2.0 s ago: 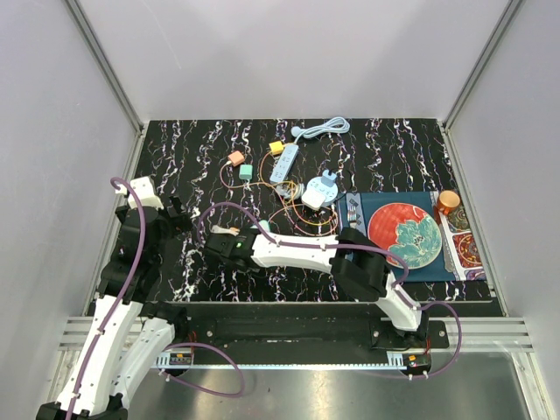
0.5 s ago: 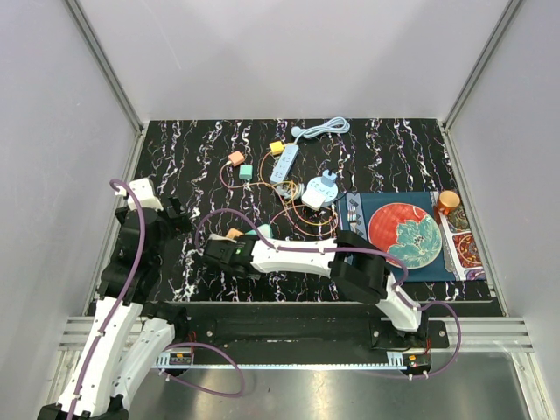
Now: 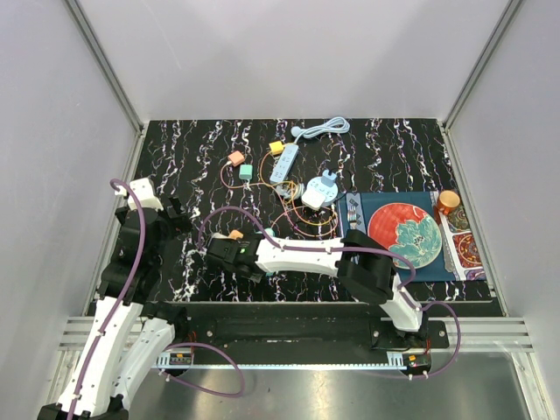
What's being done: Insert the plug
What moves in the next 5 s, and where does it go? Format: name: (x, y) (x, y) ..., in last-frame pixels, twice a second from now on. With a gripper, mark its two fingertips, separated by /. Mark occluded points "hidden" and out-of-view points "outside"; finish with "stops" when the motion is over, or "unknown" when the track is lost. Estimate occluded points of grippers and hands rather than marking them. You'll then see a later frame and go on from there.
teal triangular socket block: (260, 250) (259, 249) (259, 248) (259, 246) (259, 246) (259, 246) (259, 246) (259, 246) (247, 242) (212, 232) (207, 221)
robot's left gripper: (150, 218)/(183, 209) (150, 218)/(183, 209) (150, 218)/(183, 209) (150, 218)/(183, 209) (155, 216)/(188, 208) (197, 212)/(228, 214) (265, 226)/(292, 243) (263, 231)/(286, 249) (251, 237)/(274, 254) (206, 224)/(231, 238) (188, 206)/(215, 216)
robot's right gripper: (260, 269)/(266, 256) (260, 266)/(267, 251) (264, 259)/(265, 256) (265, 257)/(267, 254) (259, 258)/(269, 245) (288, 224)/(316, 208) (324, 226)/(354, 218) (341, 225)/(372, 221) (349, 219)/(381, 218) (341, 220)/(372, 217) (308, 209)/(336, 201)

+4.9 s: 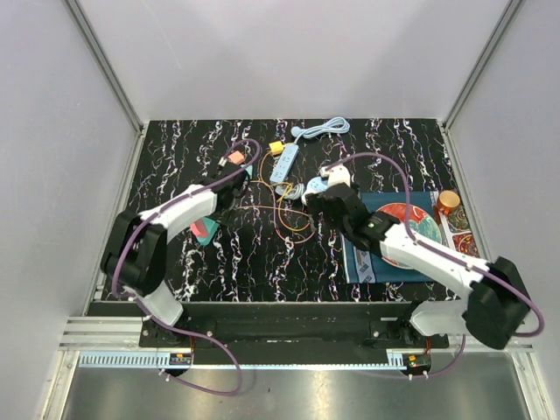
light blue power strip: (283, 164) (283, 164) (283, 164) (283, 164) (282, 162) (285, 145) (292, 214) (298, 260) (301, 269) stops
salmon pink plug: (235, 158) (235, 158) (235, 158) (235, 158) (235, 158) (235, 158) (226, 165) (221, 169) (221, 169) (221, 169) hidden
yellow plug: (277, 148) (277, 148) hidden hidden (264, 146) (250, 148) (238, 153) (233, 156) stops
bundled light blue cord: (322, 129) (322, 129) (322, 129) (322, 129) (307, 131) (274, 137) (255, 195) (247, 223) stops
robot's left gripper: (189, 209)/(216, 219) (175, 201)/(208, 204) (168, 200)/(202, 200) (167, 199)/(202, 199) (167, 199)/(202, 199) (165, 199)/(200, 199) (161, 200)/(196, 198) (162, 201)/(197, 199) (166, 200)/(200, 199) (182, 181)/(213, 180) (202, 163)/(225, 172)
robot's right gripper: (313, 214)/(342, 206) (287, 173)/(314, 169) (276, 163)/(301, 163) (275, 166)/(292, 166) (279, 167)/(285, 168) (278, 142)/(289, 142) (278, 205)/(288, 198) (295, 261)/(302, 253) (297, 273)/(308, 259) (294, 249)/(313, 229) (294, 248)/(312, 228)

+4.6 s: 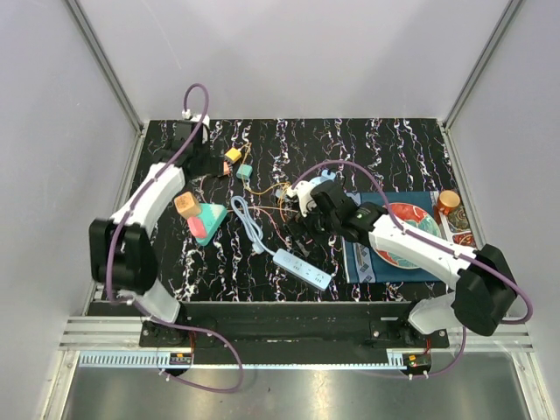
salmon pink plug: (221, 169) hidden hidden (232, 168) (230, 167) (226, 169) (226, 169) (230, 166) (263, 153) (275, 183) (276, 196)
bundled light blue cord: (248, 223) (248, 223) (248, 223) (248, 223) (248, 223) (248, 223) (248, 223) (248, 223) (256, 220) (260, 219) (261, 219)
robot's left gripper: (188, 167)/(217, 168) (203, 161)/(225, 170) (215, 173)/(230, 181) (224, 175)/(230, 177) (228, 128)/(228, 128) (215, 152)/(218, 152) (203, 180)/(208, 181) (214, 182)/(214, 182) (255, 153)/(255, 153) (270, 188)/(270, 188) (264, 200)/(264, 200)
robot's right gripper: (294, 246)/(313, 226) (293, 249)/(311, 229) (291, 250)/(309, 230) (291, 251)/(309, 231) (292, 247)/(310, 227) (294, 249)/(313, 230) (294, 253)/(312, 235) (294, 254)/(313, 236) (298, 247)/(319, 230) (300, 231)/(324, 218) (289, 219)/(311, 203)

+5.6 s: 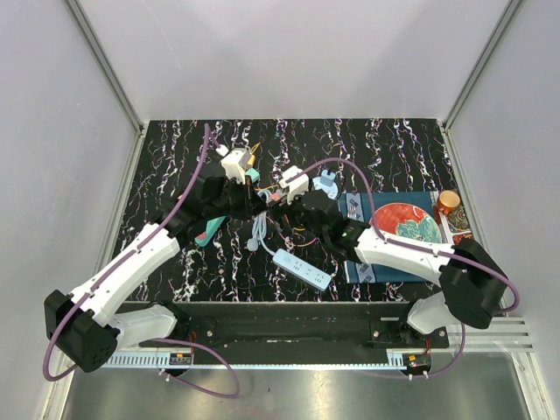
salmon pink plug: (276, 196) (275, 194) (274, 194) (281, 216) (297, 159) (307, 191) (311, 220) (306, 231) (301, 237) (295, 241) (294, 243)
robot's left gripper: (268, 206)/(268, 206) (268, 205)/(268, 205) (260, 206)/(271, 208) (245, 206)/(265, 214) (239, 204)/(259, 217) (234, 204)/(255, 216) (242, 216)/(261, 228) (273, 239)/(289, 254) (270, 231)/(281, 237) (263, 206)/(277, 210) (271, 223)/(284, 237)
robot's right gripper: (270, 210)/(292, 194) (271, 205)/(285, 195) (272, 205)/(284, 197) (278, 228)/(289, 220) (290, 179)/(302, 171) (320, 148)/(334, 142) (309, 244)/(321, 240) (304, 248)/(315, 245) (299, 252)/(309, 248) (294, 258)/(301, 252) (289, 252)/(295, 245)

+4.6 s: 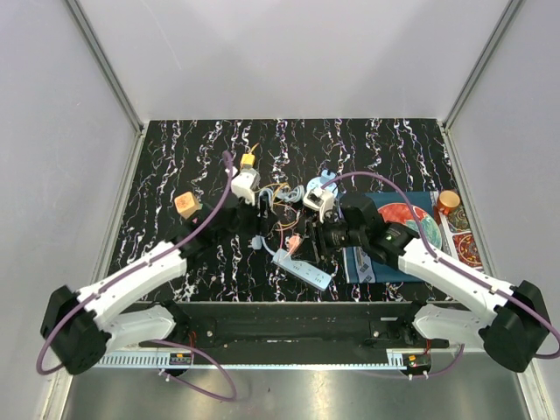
salmon pink plug: (294, 242) (294, 244) (293, 249) (292, 253) (292, 255) (291, 254) (290, 253) (289, 252) (290, 254) (293, 254) (294, 251)
robot's left gripper: (261, 211)/(278, 217) (276, 229)/(287, 245) (290, 247)/(293, 267) (291, 255)/(292, 265) (292, 257)/(292, 263) (289, 258)/(290, 265) (290, 255)/(291, 261) (291, 255)/(292, 261) (268, 223)/(282, 245) (245, 219)/(271, 224) (269, 211)/(297, 215)
robot's right gripper: (293, 255)/(300, 250) (290, 253)/(295, 245) (292, 262)/(293, 251) (291, 265)/(291, 255) (291, 268)/(291, 259) (294, 262)/(297, 246) (292, 258)/(295, 245) (292, 257)/(292, 251) (294, 254)/(295, 250) stops

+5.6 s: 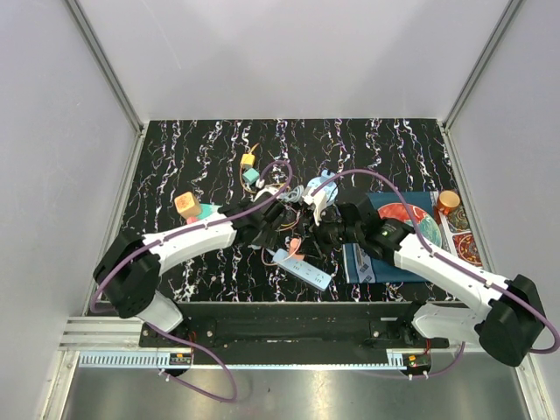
light blue power strip: (302, 270) (302, 270) (302, 270) (302, 270) (302, 270) (302, 270) (302, 270) (299, 271) (283, 261) (287, 258) (297, 255)
salmon pink plug: (296, 249) (294, 259) (294, 260) (295, 259) (295, 259) (294, 259) (294, 258) (290, 260) (272, 248) (275, 247) (284, 244)
robot's left gripper: (244, 233)/(266, 240) (230, 235)/(252, 242) (230, 232)/(253, 238) (231, 232)/(254, 238) (232, 231)/(254, 238) (230, 224)/(253, 229) (230, 215)/(255, 219) (229, 223)/(254, 227) (216, 215)/(241, 216) (226, 218)/(248, 223) (261, 230)/(281, 241)
robot's right gripper: (297, 248)/(300, 244) (293, 261)/(297, 256) (295, 259)/(299, 255) (295, 259)/(299, 255) (294, 261)/(298, 257) (292, 260)/(296, 256) (293, 259)/(297, 256) (287, 257)/(292, 253) (263, 244)/(267, 239) (272, 245)/(276, 240) (284, 239)/(289, 235)

